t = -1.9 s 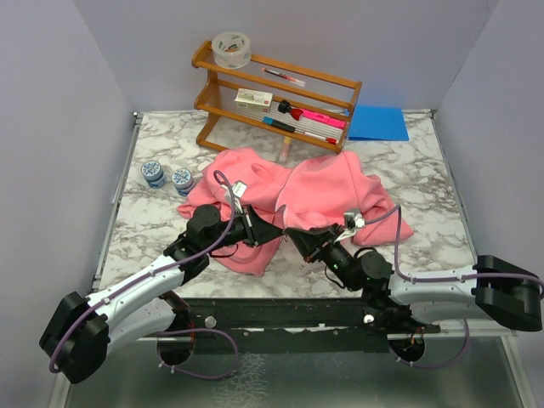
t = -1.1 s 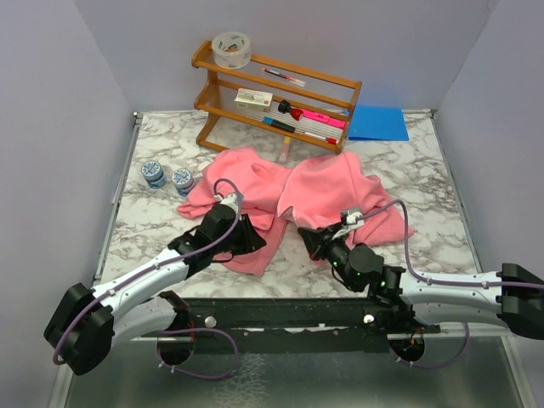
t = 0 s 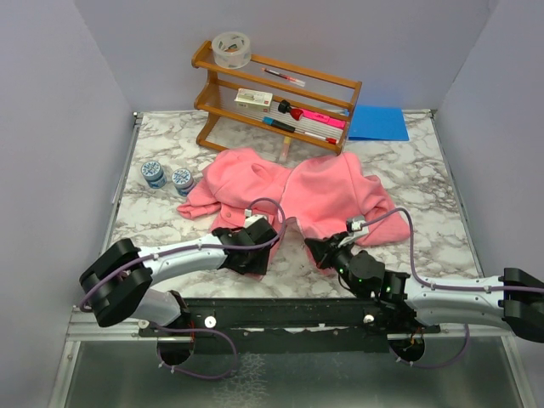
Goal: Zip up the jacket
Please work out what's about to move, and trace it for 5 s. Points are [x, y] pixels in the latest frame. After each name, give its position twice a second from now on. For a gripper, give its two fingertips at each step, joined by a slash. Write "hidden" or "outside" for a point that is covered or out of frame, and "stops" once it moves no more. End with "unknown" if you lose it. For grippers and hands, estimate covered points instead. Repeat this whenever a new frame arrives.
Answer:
pink jacket: [292, 201] [292, 201] [293, 199] [295, 198] [297, 196] [301, 200] [302, 204] stops
robot's left gripper: [245, 267]/[263, 270] [252, 268]/[257, 269] [270, 257]/[270, 257] [257, 231]/[257, 231] [262, 212]/[262, 212] [264, 203]/[264, 203] [258, 196]/[258, 196] [254, 191]/[254, 191] stops
robot's right gripper: [308, 237]/[308, 237] [309, 238]/[309, 238] [312, 237]/[312, 237] [312, 236]/[312, 236] [297, 238]/[297, 238] [279, 226]/[279, 226] [265, 218]/[265, 218] [265, 214]/[265, 214] [265, 209]/[265, 209] stops

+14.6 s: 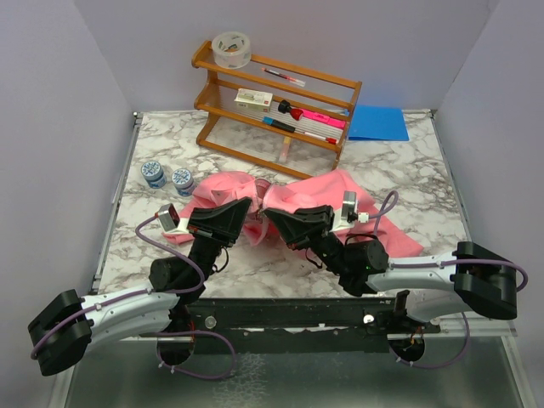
pink jacket: [298, 212] [297, 212] [297, 212] [297, 212] [297, 212] [301, 221] [303, 228] stops
robot's left gripper: [249, 196]/[249, 196] [249, 197]/[249, 197] [250, 197]/[250, 197] [250, 197]/[250, 197] [250, 200]/[250, 200] [263, 218]/[263, 218] [256, 222]/[256, 222] [256, 222]/[256, 222] [253, 220]/[253, 220] stops
robot's right gripper: [266, 208]/[266, 208] [264, 208]/[264, 208] [264, 207]/[264, 207] [265, 205]/[265, 205] [265, 206]/[265, 206] [273, 223]/[273, 223] [281, 241]/[281, 241] [269, 237]/[269, 237] [268, 233]/[268, 233] [271, 227]/[271, 227] [268, 225]/[268, 225]

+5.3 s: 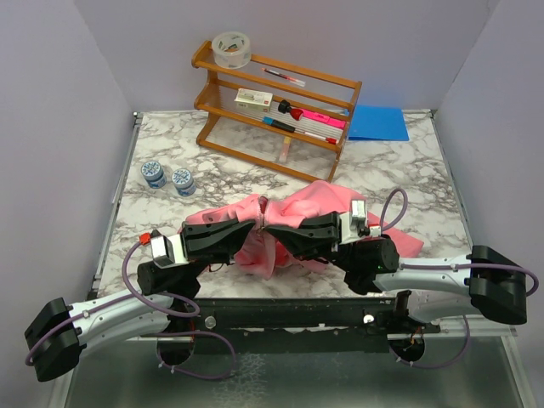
pink jacket: [303, 229] [303, 229] [303, 229] [303, 229] [301, 229] [291, 239] [281, 247] stops
robot's left gripper: [251, 218]/[251, 218] [251, 217]/[251, 217] [251, 217]/[251, 217] [251, 217]/[251, 217] [252, 210]/[252, 210] [247, 207]/[247, 207] [241, 200]/[241, 200] stops
robot's right gripper: [268, 225]/[268, 225] [268, 225]/[268, 225] [267, 223]/[267, 223] [266, 223]/[266, 223] [266, 221]/[266, 221] [270, 209]/[270, 209] [264, 207]/[264, 207] stops

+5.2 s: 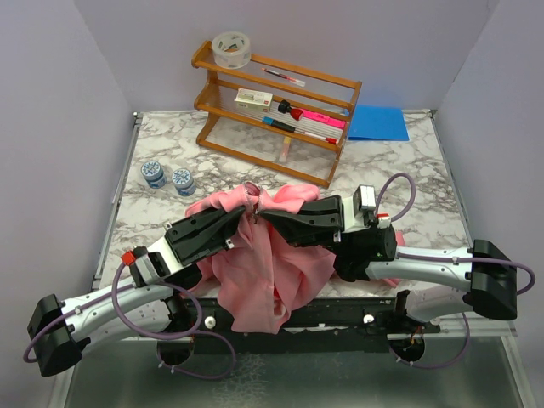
pink jacket: [280, 247] [281, 248] [281, 248] [281, 247] [282, 245] [283, 232] [284, 179] [284, 194] [284, 199] stops
robot's left gripper: [239, 204]/[239, 204] [242, 203]/[242, 203] [244, 203]/[244, 203] [249, 203]/[249, 203] [246, 194]/[246, 194] [231, 143]/[231, 143] [241, 47]/[241, 47] [268, 213]/[268, 213] [263, 241]/[271, 240] [258, 233]/[283, 233] [254, 251]/[276, 255]
robot's right gripper: [263, 209]/[263, 209] [263, 209]/[263, 209] [263, 209]/[263, 209] [265, 200]/[265, 200] [284, 187]/[284, 187] [298, 138]/[298, 138] [331, 62]/[331, 62] [309, 218]/[309, 218] [305, 235]/[305, 235] stops

